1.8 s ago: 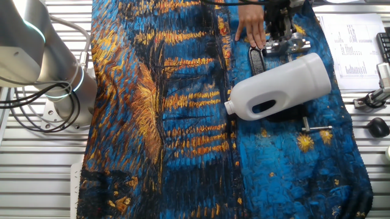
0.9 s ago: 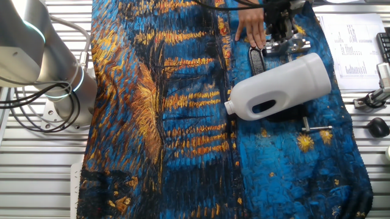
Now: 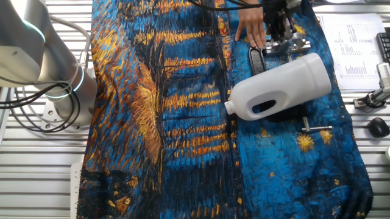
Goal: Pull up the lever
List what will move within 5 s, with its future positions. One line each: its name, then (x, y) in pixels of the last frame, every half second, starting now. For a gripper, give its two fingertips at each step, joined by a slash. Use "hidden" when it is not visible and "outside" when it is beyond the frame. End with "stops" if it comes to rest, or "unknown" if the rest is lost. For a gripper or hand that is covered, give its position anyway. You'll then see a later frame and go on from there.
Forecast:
metal lever with red-brown handle: (278, 36) (284, 33) (291, 31) (297, 29) (302, 28) (307, 28) (311, 27) (312, 28) (313, 28) stops
gripper: (270, 35)/(272, 41) (270, 35)/(273, 40) (279, 31)/(282, 37) (291, 26)/(294, 32) (302, 23)/(305, 29) (308, 24)/(311, 30) (308, 25)/(311, 30) (300, 29)/(303, 35) (303, 29)/(306, 35) (312, 24)/(315, 30) (313, 25)/(317, 31)

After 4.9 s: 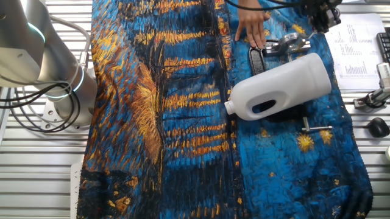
metal lever with red-brown handle: (316, 28) (319, 29) (321, 29) (324, 30) (326, 31) (327, 32) stops
gripper: (313, 25)/(316, 31) (316, 28)/(319, 33) (320, 28)/(323, 33) (323, 28)/(326, 34) (323, 29)/(326, 34) (327, 29)/(330, 35) (328, 30)/(330, 36) (328, 30)/(331, 35) (330, 21)/(336, 32) (332, 21)/(337, 30) (334, 27)/(334, 27)

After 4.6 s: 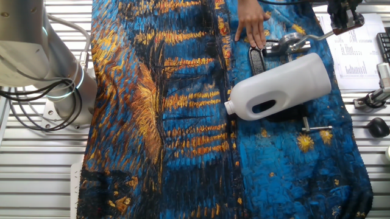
gripper: (333, 23)/(336, 29) (335, 27)/(335, 27) (332, 30)/(333, 30) (331, 28)/(333, 33) (333, 31)/(333, 31) (334, 30)/(334, 30) (334, 31)/(334, 31) (330, 31)/(330, 31) (316, 43)/(316, 43) (298, 54)/(298, 54) (288, 61)/(288, 61)

